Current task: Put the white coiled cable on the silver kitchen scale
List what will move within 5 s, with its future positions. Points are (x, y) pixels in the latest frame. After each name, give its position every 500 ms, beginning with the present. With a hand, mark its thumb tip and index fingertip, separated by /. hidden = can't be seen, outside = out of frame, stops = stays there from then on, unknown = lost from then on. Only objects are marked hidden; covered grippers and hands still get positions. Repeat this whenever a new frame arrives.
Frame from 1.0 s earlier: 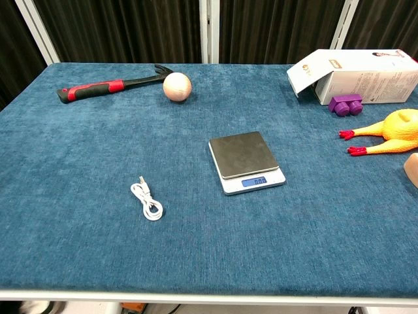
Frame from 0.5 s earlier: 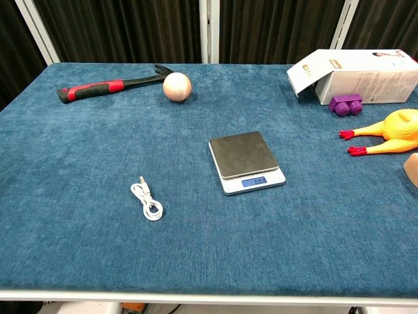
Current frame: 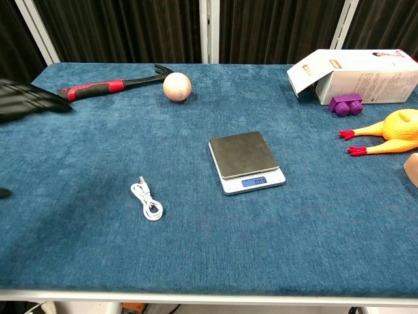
white coiled cable: (147, 200) (147, 200) (147, 200) (147, 200) (143, 202) (148, 188) (189, 152) (237, 139) (252, 147) (251, 152) (251, 152)
five-fingered robot hand: (10, 193)/(71, 109) (91, 221)/(152, 150) (118, 228)/(170, 176) (133, 215)/(168, 187) (136, 213)/(152, 196) (148, 195)/(149, 182) (189, 161)/(187, 147) (236, 149)/(234, 135) (251, 158)/(254, 139) (235, 151)/(249, 114) (212, 132)/(234, 77)

